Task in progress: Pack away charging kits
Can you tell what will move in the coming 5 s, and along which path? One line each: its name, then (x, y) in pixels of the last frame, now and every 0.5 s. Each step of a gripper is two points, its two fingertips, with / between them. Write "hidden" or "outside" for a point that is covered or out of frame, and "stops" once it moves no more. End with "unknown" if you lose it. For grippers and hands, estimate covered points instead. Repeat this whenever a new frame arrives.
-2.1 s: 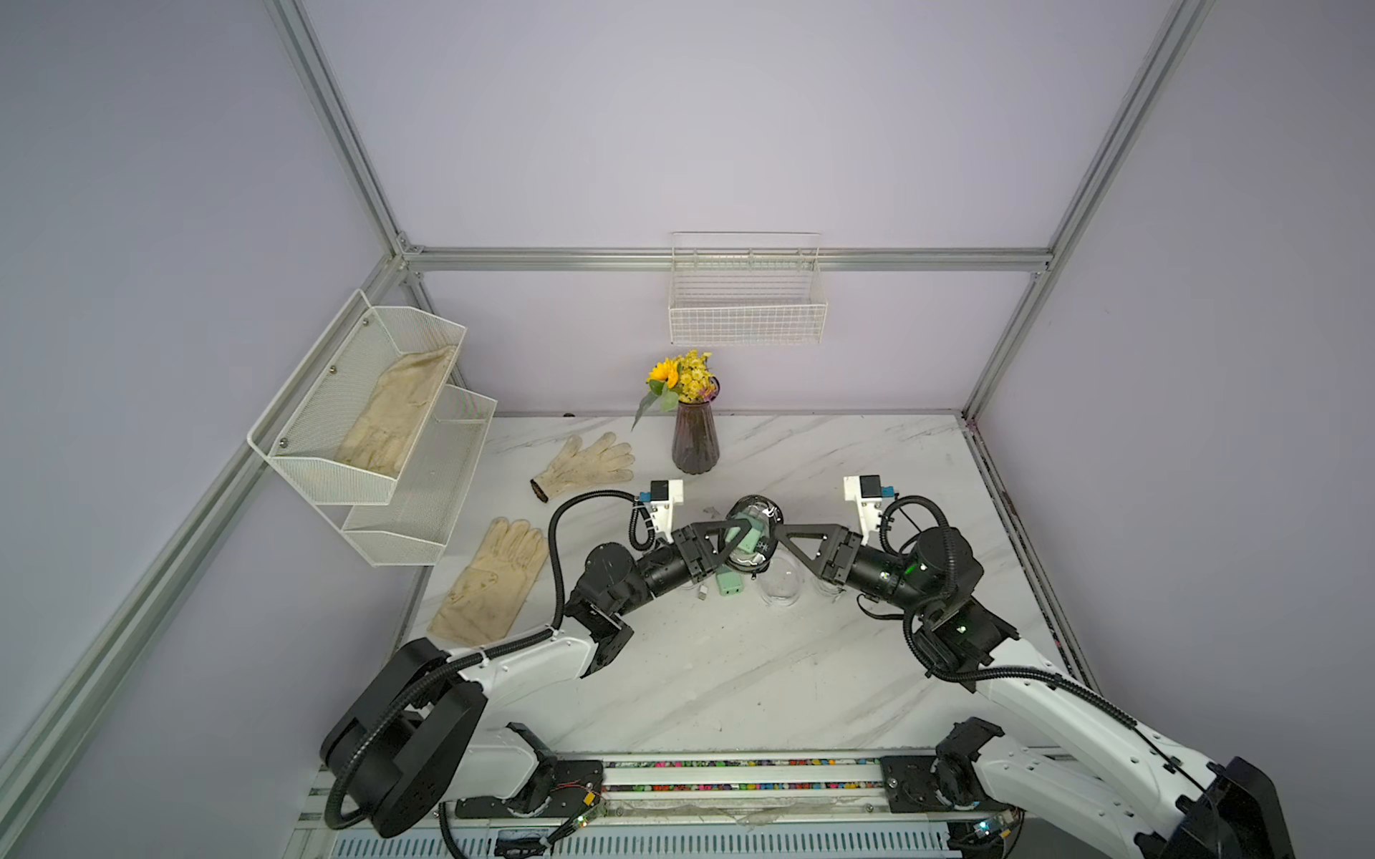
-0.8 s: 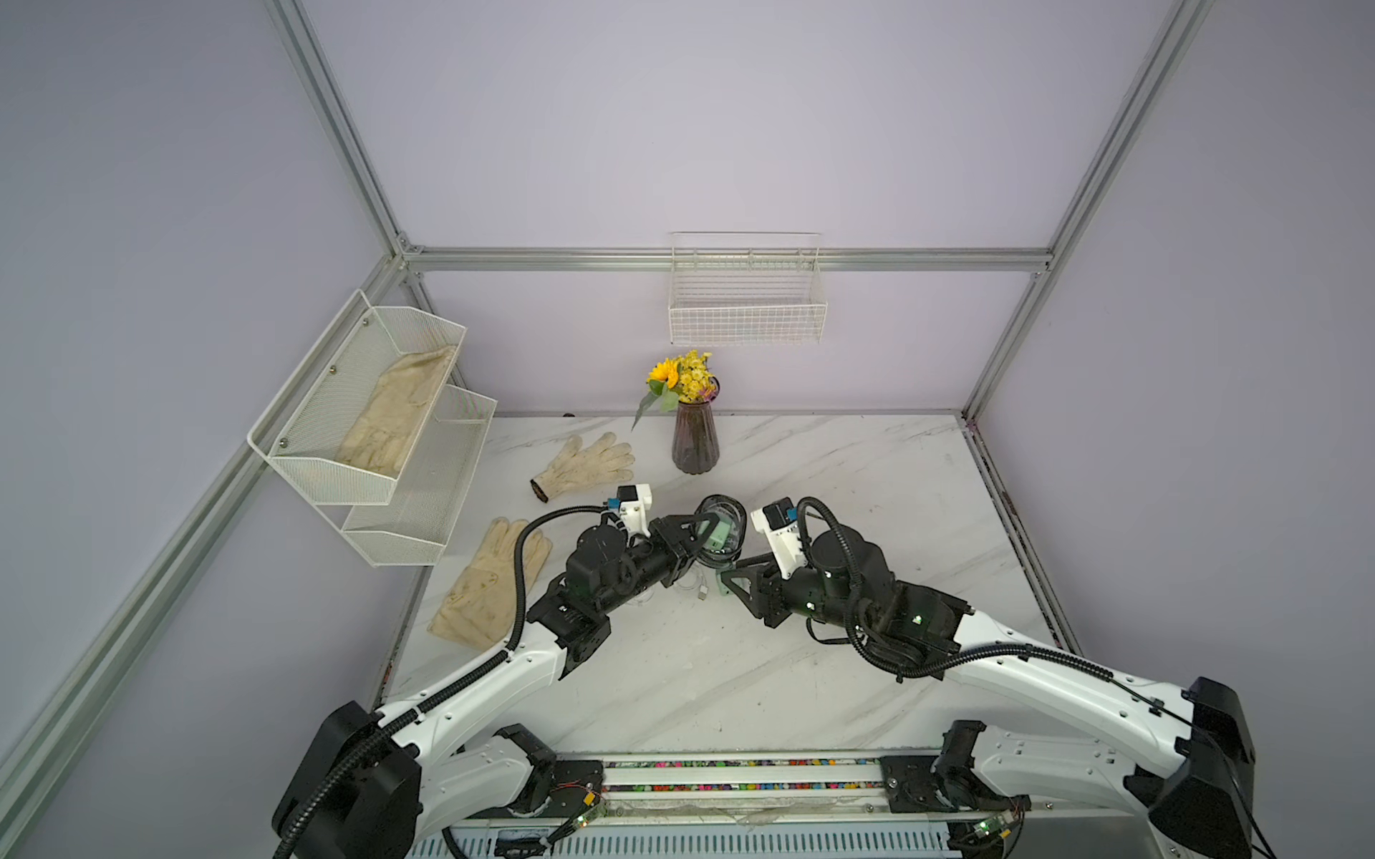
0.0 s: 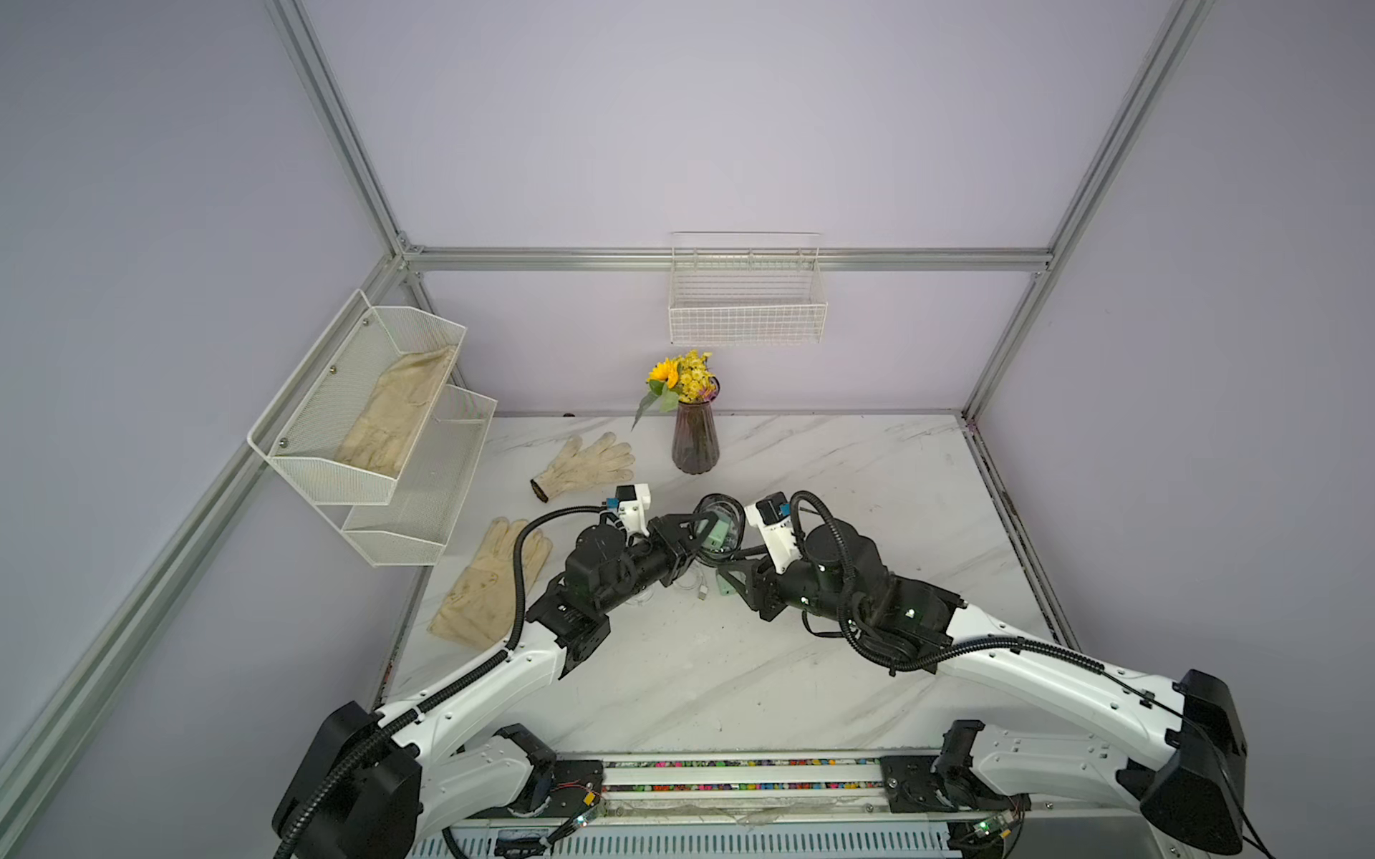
black-rimmed clear pouch with green charger: (718, 528) (718, 528) (716, 525) (715, 525) (714, 526) (708, 527) (699, 530) (694, 535) (697, 546) (713, 569) (743, 601)
robot's left gripper: (712, 526)/(715, 518) (712, 526)/(715, 518) (713, 523)/(716, 515) (711, 520)/(714, 512) (709, 526)/(713, 518) (700, 523)/(706, 516) (697, 525)/(703, 518) (693, 534)/(698, 529) (694, 538)/(698, 534) (715, 568)/(719, 567) (747, 590)/(749, 592)
robot's right gripper: (720, 568)/(733, 558) (725, 573)/(739, 563) (721, 566)/(732, 557) (722, 559)/(723, 559) (732, 562)/(732, 562) (727, 564)/(727, 564) (731, 561)/(731, 561) (732, 541)/(732, 541) (728, 524)/(728, 524) (764, 515)/(793, 489) (756, 590)/(768, 567)

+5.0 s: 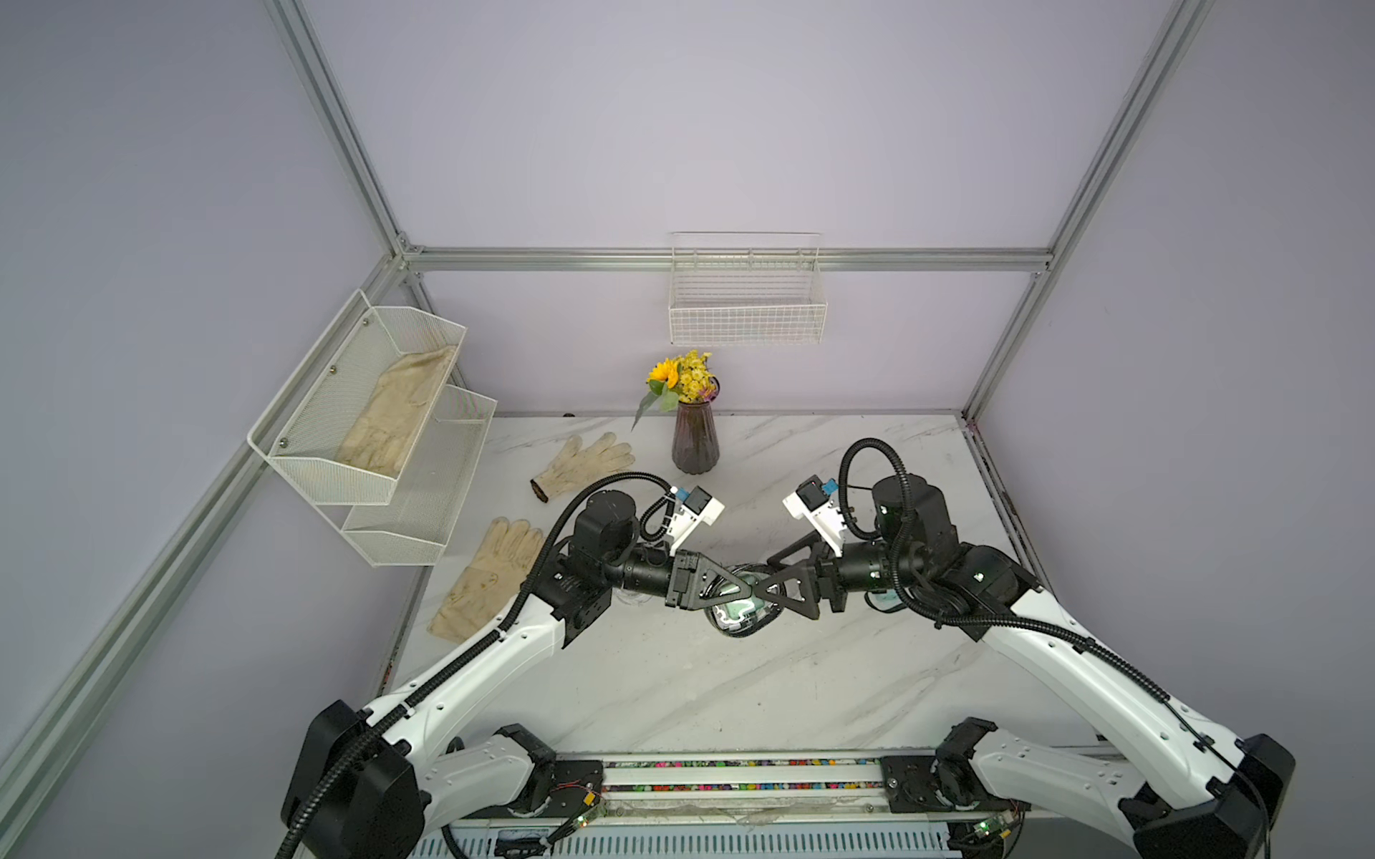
black-rimmed clear pouch with green charger: (743, 601) (742, 599) (741, 581) (746, 521) (756, 494) (742, 493) (725, 492) (715, 501) (715, 503) (712, 503) (704, 499)
robot's left gripper: (747, 590)/(749, 592) (748, 594)/(750, 597) (739, 564)/(748, 575) (746, 507)/(763, 512) (756, 485)/(764, 485) (765, 494)/(768, 492) (737, 485)/(739, 481) (725, 496)/(729, 489) stops
robot's right gripper: (756, 590)/(768, 567) (765, 593)/(765, 592) (763, 577)/(763, 576) (777, 511)/(777, 511) (780, 501)/(780, 501) (772, 509)/(772, 510) (781, 508)/(789, 506) (738, 547)/(753, 537) (733, 543)/(746, 534) stops

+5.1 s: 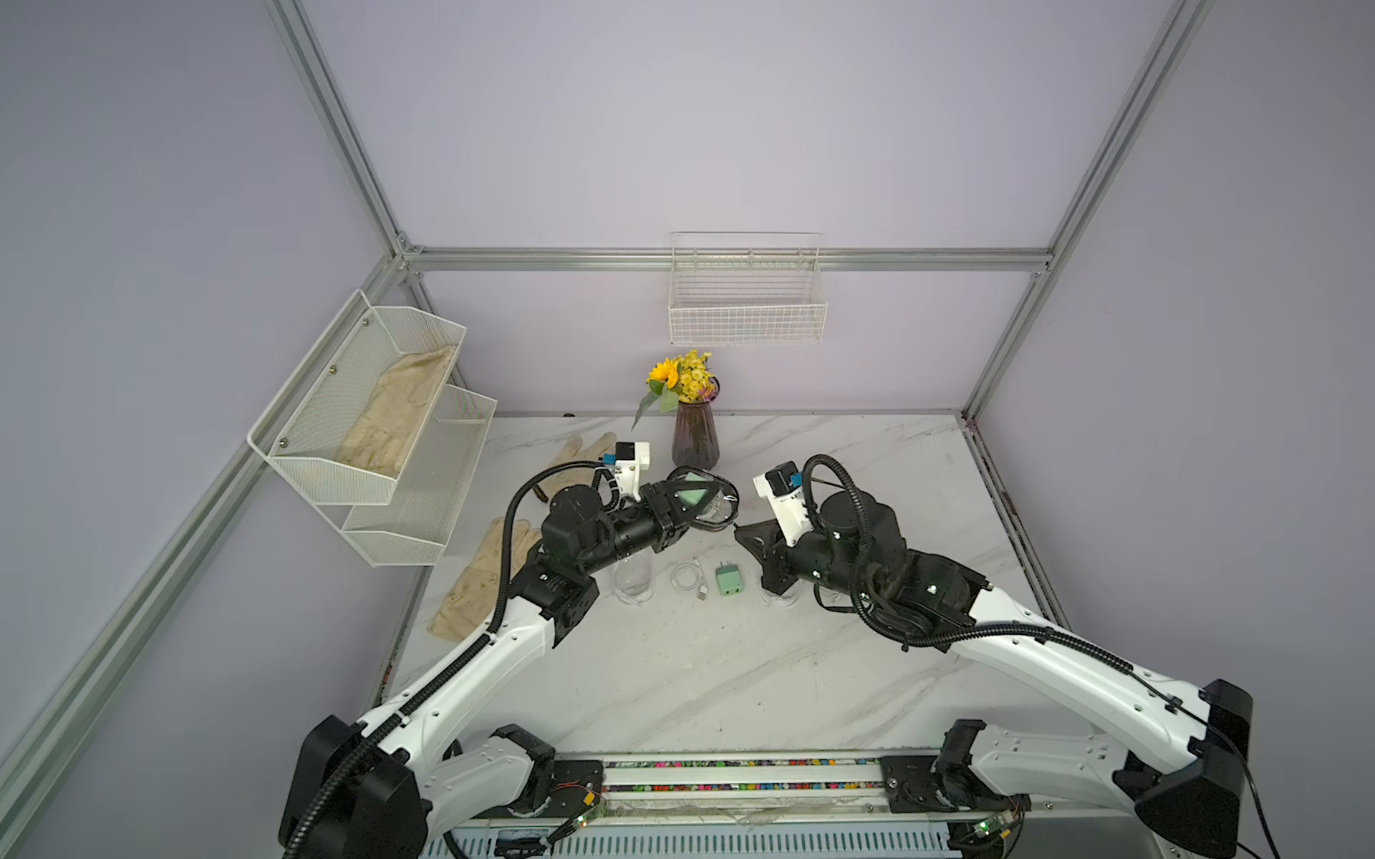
black-rimmed clear pouch with green charger: (702, 498) (693, 521) (681, 521) (676, 518) stops
robot's left gripper: (712, 495)/(715, 488) (698, 515)/(702, 509) (691, 519)/(694, 515) (690, 519)/(692, 513) (690, 521)/(691, 515) (689, 520)/(691, 515) (689, 520)/(691, 514) (689, 519)/(691, 514) (690, 520)/(691, 514) (687, 525)/(690, 521) (682, 528)/(685, 525)
robot's right gripper: (738, 532)/(738, 532) (735, 528)/(735, 528) (725, 534)/(727, 531) (716, 564)/(726, 547) (701, 556)/(708, 541) (700, 561)/(706, 548) (701, 561)/(708, 548) (702, 555)/(702, 555) (712, 545)/(712, 545) (718, 537)/(718, 537) (703, 522)/(703, 522)

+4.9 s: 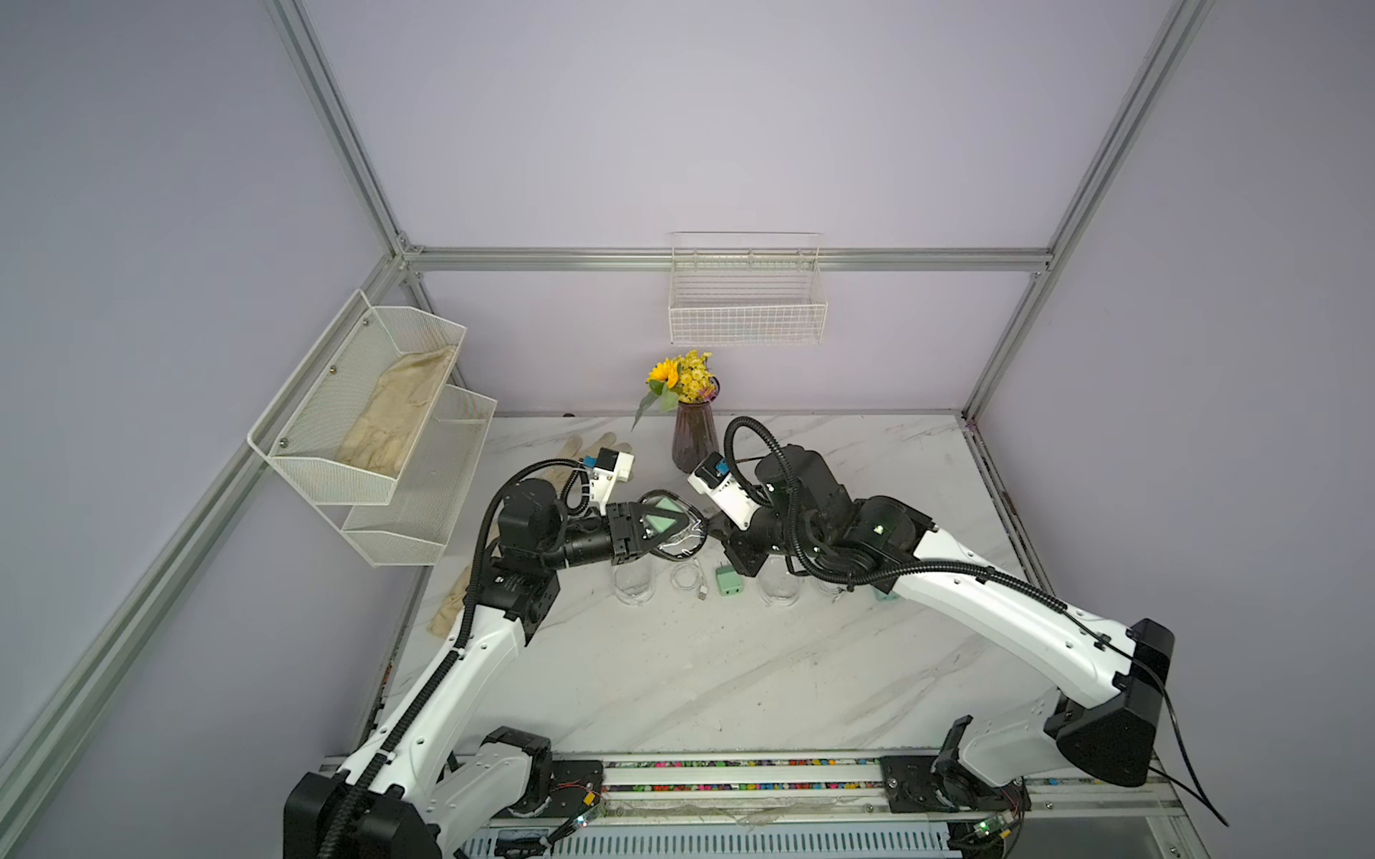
black-rimmed clear pouch with green charger: (670, 524) (669, 528) (670, 528) (670, 548) (672, 591) (685, 639) (685, 649) stops
robot's left gripper: (685, 528)/(688, 525) (682, 535)/(686, 534) (684, 534)/(689, 534) (683, 542)/(691, 539) (673, 590)/(684, 581) (681, 638)/(692, 627) (690, 681)/(731, 646) (687, 727)/(732, 690) (753, 579)/(805, 578) (763, 573)/(811, 587) (763, 558)/(805, 572)
robot's right gripper: (706, 526)/(706, 526) (707, 525)/(707, 525) (703, 523)/(703, 523) (703, 520)/(718, 501) (725, 522)/(755, 498) (733, 524)/(763, 501) (734, 532)/(766, 510) (752, 514)/(785, 495) (833, 486)/(868, 487) (883, 475)/(914, 485) (877, 472)/(906, 480)

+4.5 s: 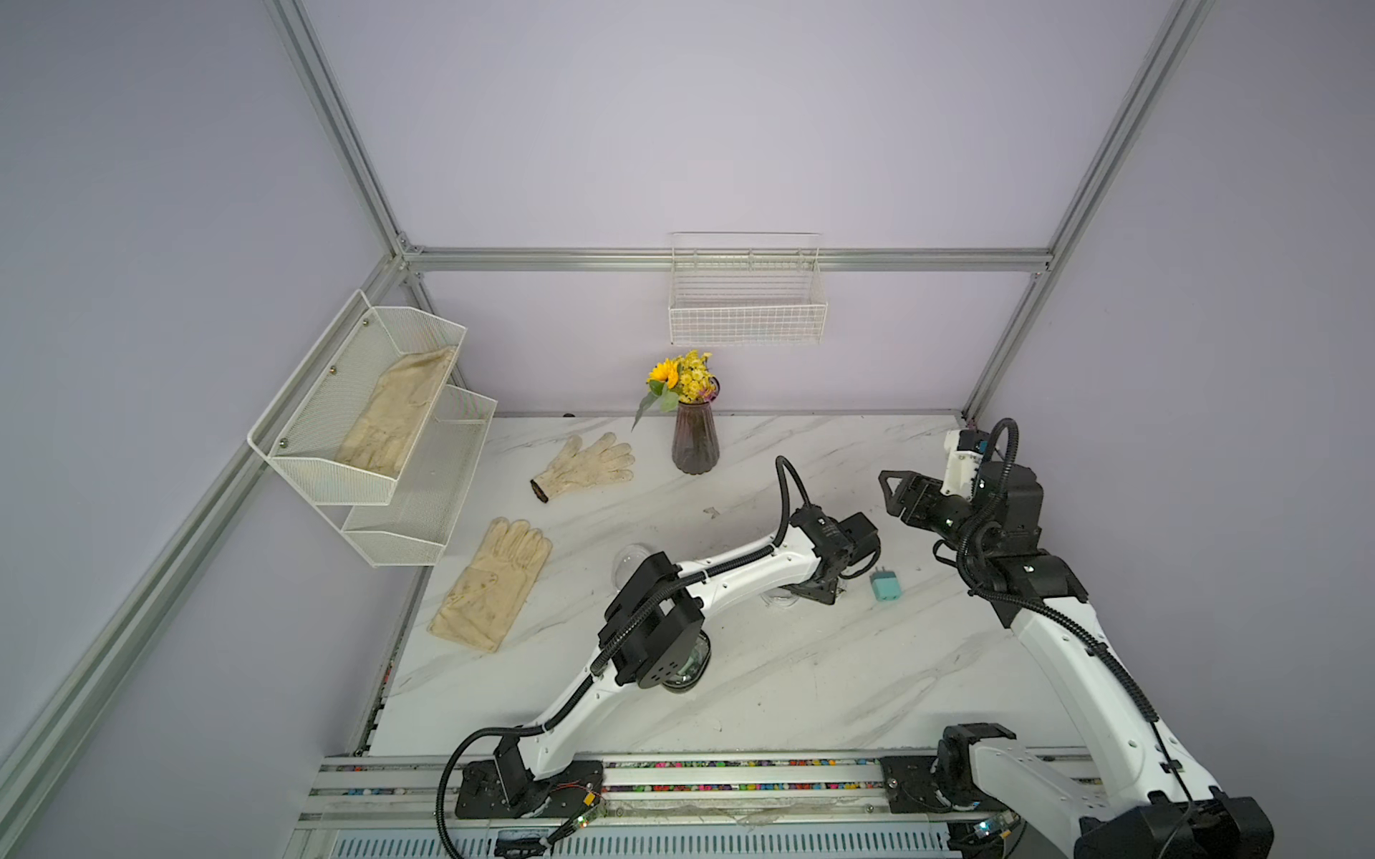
robot's left gripper: (763, 571)/(810, 585) (763, 559)/(804, 573) (767, 562)/(800, 573) (771, 546)/(811, 569) (778, 550)/(815, 571) (776, 557)/(802, 572) (783, 573)/(785, 575) (785, 557)/(786, 557) stops
robot's right gripper: (882, 474)/(913, 484) (877, 472)/(906, 480) (870, 476)/(897, 483) (869, 476)/(894, 483) (872, 474)/(898, 481) (872, 474)/(898, 481) (872, 475)/(897, 481) (874, 478)/(896, 483) (868, 491)/(888, 496) (828, 566)/(845, 570) (821, 569)/(841, 576)

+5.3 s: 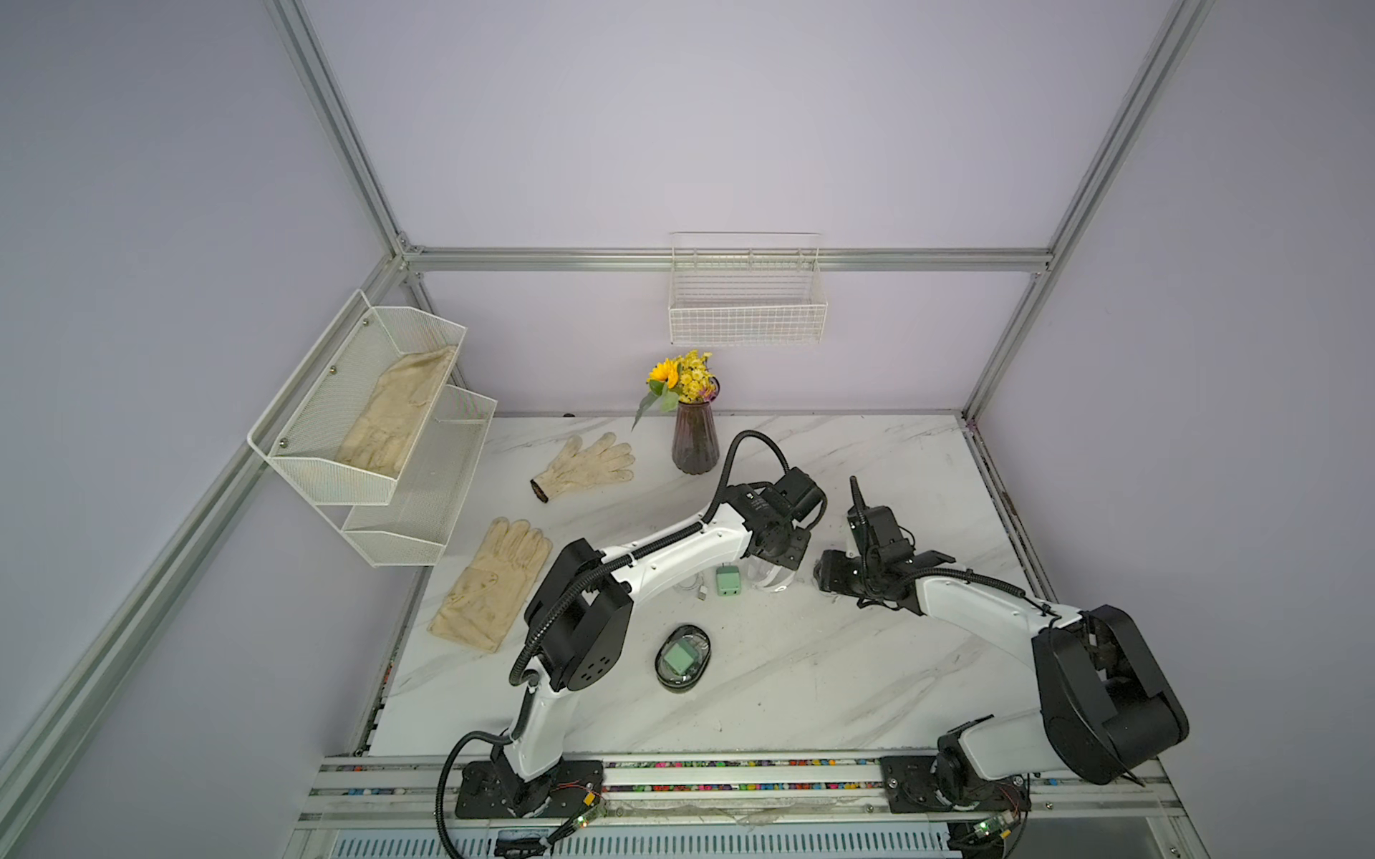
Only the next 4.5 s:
robot's left gripper: (782, 547)/(783, 547) (780, 549)/(781, 550) (781, 536)/(782, 536) (781, 538)/(781, 539) (783, 544)/(784, 544) (783, 552)/(784, 552) (783, 555)/(783, 555) (795, 553)/(795, 553) (751, 562)/(787, 566) (752, 560)/(791, 567)
robot's right gripper: (817, 571)/(841, 576) (825, 572)/(849, 578) (822, 576)/(839, 580) (830, 585)/(830, 585) (837, 558)/(837, 559) (819, 566)/(820, 566) (816, 578)/(816, 578) (809, 566)/(809, 566) (801, 565)/(801, 565) (795, 577)/(795, 577)

